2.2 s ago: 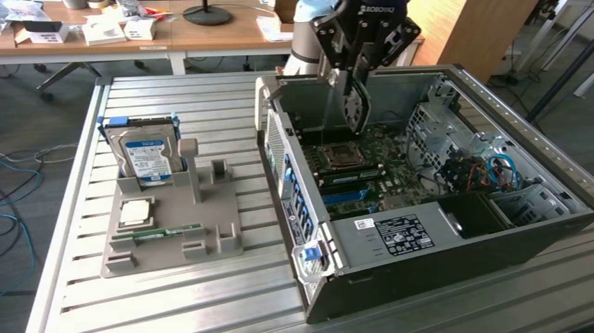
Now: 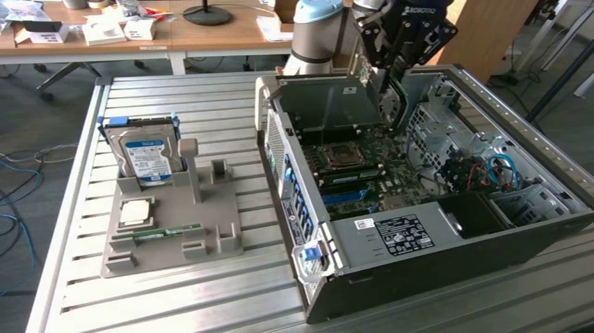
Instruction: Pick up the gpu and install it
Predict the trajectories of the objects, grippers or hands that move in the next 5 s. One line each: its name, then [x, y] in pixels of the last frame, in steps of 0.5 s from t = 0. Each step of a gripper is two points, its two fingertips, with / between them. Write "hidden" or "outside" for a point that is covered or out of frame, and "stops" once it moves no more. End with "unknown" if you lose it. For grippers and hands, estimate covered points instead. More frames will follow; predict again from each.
graphics card with black fan: [383, 90] [389, 88] [396, 87] [402, 86] [408, 85] [414, 85] [420, 84] [425, 83] stops
gripper: [389, 87]/[378, 88] [396, 87]/[385, 87] [403, 86]/[393, 87] [409, 86]/[399, 86] [416, 85]/[406, 86] [423, 85]/[413, 85] [430, 84]/[420, 85] [436, 84]/[426, 84] stops

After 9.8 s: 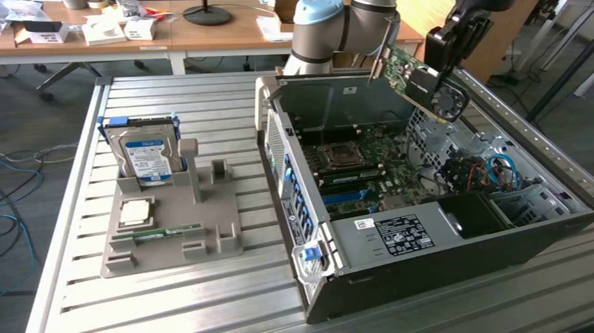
graphics card with black fan: [420, 82] [419, 82] [418, 83] [416, 83] [415, 84] [413, 85] [413, 86] [412, 87] stops

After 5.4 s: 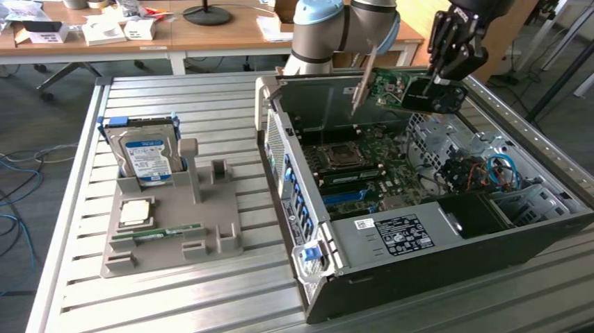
graphics card with black fan: [410, 92] [410, 93] [410, 94] [411, 95] [411, 95] [411, 96] [410, 96] [407, 98] [405, 105] [403, 109] [403, 110]
gripper: [428, 87]/[430, 93] [427, 87]/[431, 94] [426, 88]/[431, 94] [426, 88]/[431, 95] [425, 89]/[431, 95] [425, 88]/[431, 95] [423, 88]/[429, 95] [422, 90]/[428, 97] [420, 93]/[426, 100] [417, 101]/[422, 108] [417, 101]/[422, 108]

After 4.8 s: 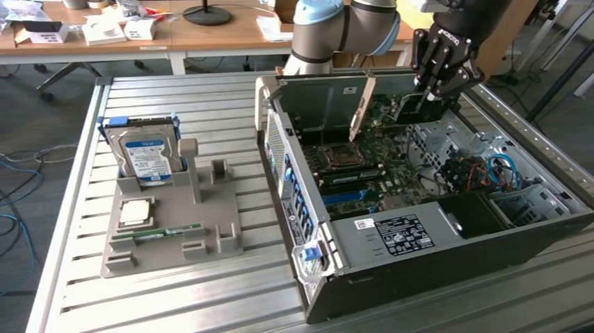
graphics card with black fan: [403, 109] [402, 111] [402, 113] [401, 116] [401, 116] [400, 116] [399, 116] [397, 116] stops
gripper: [417, 101]/[422, 108] [416, 102]/[421, 109] [415, 105]/[420, 111] [414, 107]/[419, 114] [414, 107]/[419, 114] [413, 107]/[419, 114] [412, 108]/[417, 114] [409, 108]/[414, 114] [408, 108]/[413, 115] stops

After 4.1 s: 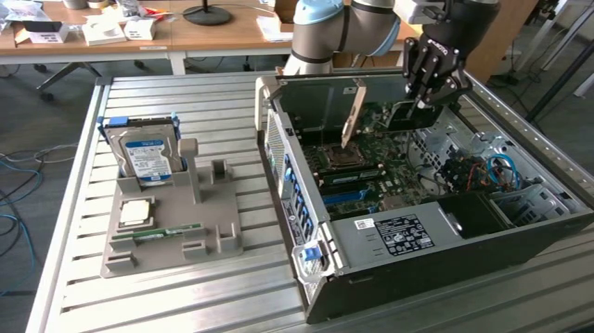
graphics card with black fan: [394, 117] [394, 118] [393, 119] [393, 120] [392, 121] [392, 122] [392, 123] [391, 125] stops
gripper: [408, 109]/[413, 115] [406, 111]/[411, 118] [406, 111]/[411, 118] [406, 112]/[411, 119] [405, 115]/[410, 121] [404, 115]/[409, 122] [404, 116]/[409, 122] [402, 116]/[407, 123] [401, 119]/[406, 126] stops

